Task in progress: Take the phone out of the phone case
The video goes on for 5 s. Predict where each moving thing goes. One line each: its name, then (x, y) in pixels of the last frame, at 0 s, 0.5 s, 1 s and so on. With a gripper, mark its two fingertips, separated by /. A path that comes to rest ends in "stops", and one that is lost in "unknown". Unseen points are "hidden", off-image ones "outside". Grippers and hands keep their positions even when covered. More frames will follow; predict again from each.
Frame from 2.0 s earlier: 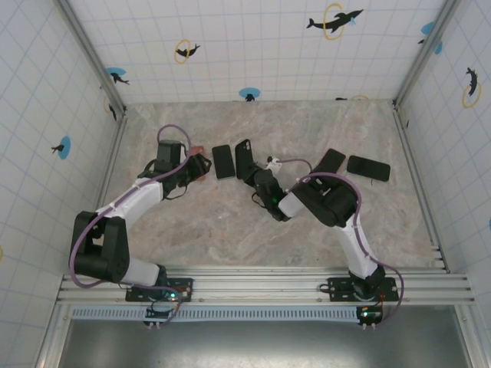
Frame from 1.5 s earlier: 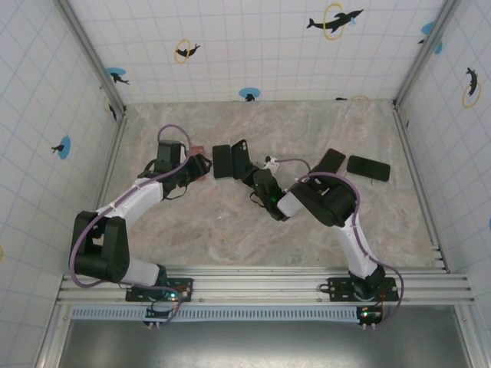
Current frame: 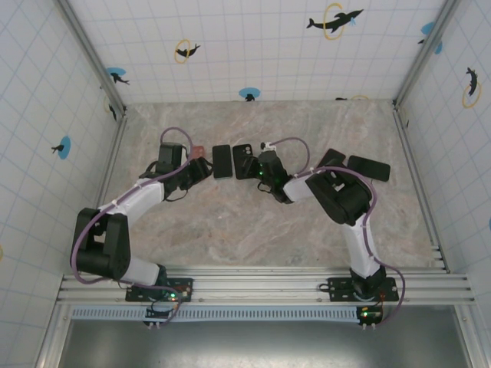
black phone with purple edge: (328, 166) (328, 166) (328, 166) (328, 166) (328, 166) (329, 166) (329, 166) (330, 166) (329, 167) (322, 166) (306, 160)
pink phone case: (328, 166) (328, 166) (328, 166) (328, 166) (328, 166) (329, 166) (329, 166) (330, 167) (329, 168) (322, 166) (306, 161)
robot's left gripper: (199, 176)/(213, 167) (200, 176)/(214, 167) (206, 170)/(224, 161) (222, 166)/(242, 158) (223, 167)/(243, 159) (224, 163)/(244, 155) (224, 163)/(244, 155) (225, 163)/(245, 156) (225, 163)/(245, 156) (233, 159)/(252, 152) (266, 149)/(283, 145)
robot's right gripper: (241, 157)/(252, 160) (249, 152)/(260, 155) (282, 144)/(301, 148) (317, 165)/(342, 173) (321, 163)/(345, 173) (320, 159)/(341, 169) (320, 161)/(342, 169) (321, 162)/(339, 169) (319, 166)/(337, 171) (314, 162)/(334, 163) (294, 159)/(313, 155)

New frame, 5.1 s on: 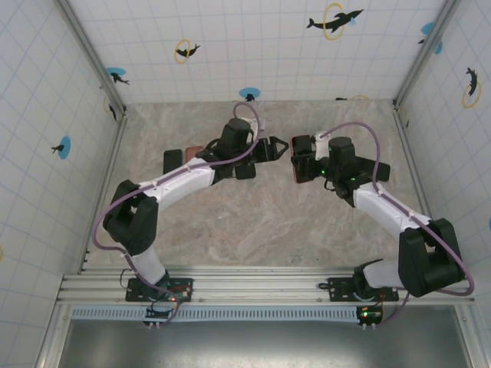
black phone with purple edge: (303, 159) (295, 159) (292, 162) (291, 161) (292, 142) (292, 126) (292, 126) (292, 124) (291, 124) (286, 126) (277, 136)
pink phone case: (302, 159) (295, 160) (291, 162) (291, 161) (292, 142) (292, 127) (292, 127) (292, 125) (291, 125) (286, 127) (276, 136)
robot's left gripper: (271, 149)/(287, 146) (283, 149)/(291, 147) (290, 150)/(291, 150) (289, 149)/(290, 149) (285, 131)/(286, 130) (286, 116)/(287, 115) (285, 116)/(285, 115) (284, 115)/(285, 114) (283, 114)/(283, 112) (282, 116)/(282, 115) (272, 124)/(273, 124)
robot's right gripper: (292, 158)/(310, 154) (284, 160)/(301, 154) (281, 162)/(297, 155) (282, 165)/(301, 158) (302, 165)/(315, 168) (302, 151)/(303, 155) (298, 151)/(298, 153) (299, 150)/(298, 150) (297, 150)/(297, 150) (295, 155)/(298, 154) (291, 160)/(296, 156)

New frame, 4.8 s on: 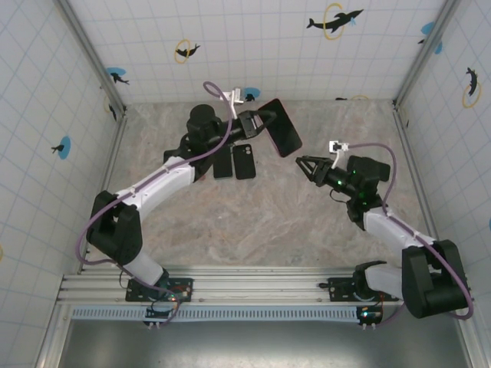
black phone with purple edge: (280, 128) (272, 149) (269, 156) (268, 158) (268, 159) (267, 158) (269, 160) (272, 163) (268, 159) stops
pink phone case: (279, 128) (272, 149) (269, 156) (268, 158) (268, 159) (267, 158) (269, 160) (272, 163) (268, 159) stops
robot's left gripper: (275, 116)/(275, 115) (272, 137)/(272, 138) (271, 144)/(271, 146) (270, 147)/(270, 148) (270, 147)/(270, 148) (270, 148)/(270, 149) (270, 146)/(270, 147) (275, 152)/(275, 153) (270, 148)/(271, 149) stops
robot's right gripper: (297, 159)/(301, 158) (283, 171)/(286, 164) (275, 179)/(276, 173) (273, 181)/(274, 177) (273, 184)/(273, 179) (273, 184)/(274, 181) (274, 179)/(275, 176) (276, 155)/(276, 154) (280, 178)/(283, 166) (275, 187)/(275, 180) (274, 185)/(274, 180)

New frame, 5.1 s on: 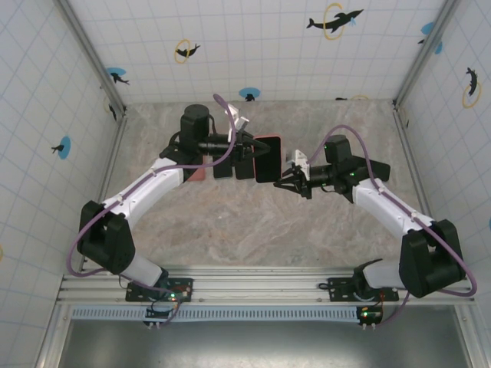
black phone with purple edge: (268, 159) (267, 157) (269, 150) (272, 161) (269, 163) (268, 157) (268, 155) (268, 156) (268, 156) (268, 152) (268, 149)
pink phone case: (268, 159) (267, 157) (269, 149) (272, 160) (269, 162) (268, 156) (268, 154) (268, 155) (268, 155) (268, 151) (268, 148)
robot's left gripper: (269, 148)/(269, 149) (270, 148)/(270, 150) (271, 137)/(271, 138) (273, 145)/(273, 146) (272, 150)/(272, 151) (271, 146)/(271, 147) (270, 143)/(270, 145) (270, 144)/(270, 145) (270, 144)/(270, 145) (270, 146)/(270, 147) (273, 141)/(272, 143)
robot's right gripper: (274, 184)/(274, 181) (273, 182)/(273, 179) (275, 164)/(275, 163) (278, 156)/(281, 149) (278, 183)/(279, 173) (275, 190)/(275, 182) (274, 179)/(275, 172) (274, 183)/(274, 177) (273, 181)/(274, 175) (272, 180)/(273, 177) (271, 171)/(272, 168)

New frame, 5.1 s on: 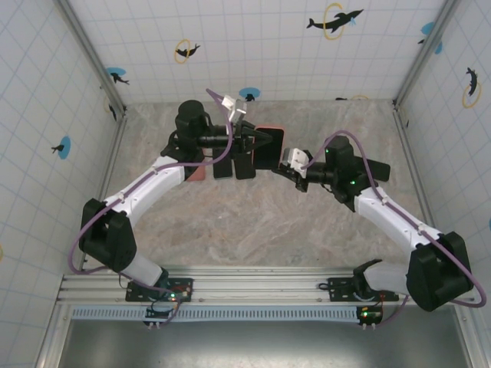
black phone with purple edge: (268, 149) (272, 151) (271, 146) (271, 141) (273, 138) (274, 137) (275, 137) (278, 137) (283, 140) (288, 142) (288, 141)
pink phone case: (268, 147) (272, 149) (271, 146) (271, 141) (273, 138) (274, 138) (275, 137) (278, 138) (283, 141) (289, 144) (290, 144)
robot's left gripper: (273, 139)/(273, 140) (276, 139)/(276, 140) (272, 133)/(272, 133) (267, 126)/(268, 125) (267, 122)/(267, 121) (267, 121)/(267, 120) (271, 123)/(271, 122) (272, 125)/(272, 124) (269, 138)/(270, 131) (264, 156)/(268, 142) (288, 163)/(289, 152)
robot's right gripper: (272, 169)/(273, 166) (278, 160)/(279, 157) (288, 159)/(294, 152) (293, 155)/(297, 152) (300, 151)/(303, 150) (298, 151)/(299, 150) (291, 149)/(292, 150) (287, 145)/(287, 146) (288, 154)/(288, 155) (298, 149)/(298, 150) (296, 147)/(296, 148)

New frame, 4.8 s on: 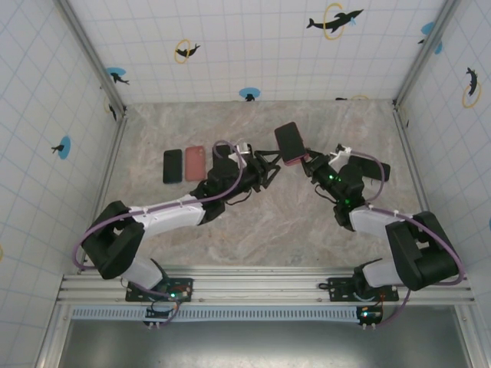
black phone with purple edge: (290, 142) (286, 140) (287, 140) (288, 141) (290, 142) (291, 142) (292, 143) (294, 141) (293, 142) (278, 151) (277, 154)
pink phone case: (291, 144) (288, 143) (288, 142) (291, 143) (293, 145) (294, 146) (294, 148) (296, 150) (303, 151) (314, 151) (314, 152)
robot's left gripper: (279, 166)/(282, 153) (291, 160)/(291, 150) (297, 165)/(297, 155) (296, 161)/(295, 151) (294, 162)/(293, 152) (291, 155)/(290, 149) (292, 150)/(292, 149) (294, 150)/(294, 149) (293, 150)/(293, 149) (276, 161)/(276, 160) (275, 163)/(275, 162)
robot's right gripper: (298, 148)/(298, 149) (295, 148)/(295, 148) (296, 147)/(296, 148) (296, 147)/(296, 148) (296, 147)/(296, 148) (300, 151)/(300, 151) (300, 151)/(300, 151) (303, 155)/(303, 156) (308, 157)/(308, 158) (322, 159)/(322, 160) (321, 160)/(322, 160)

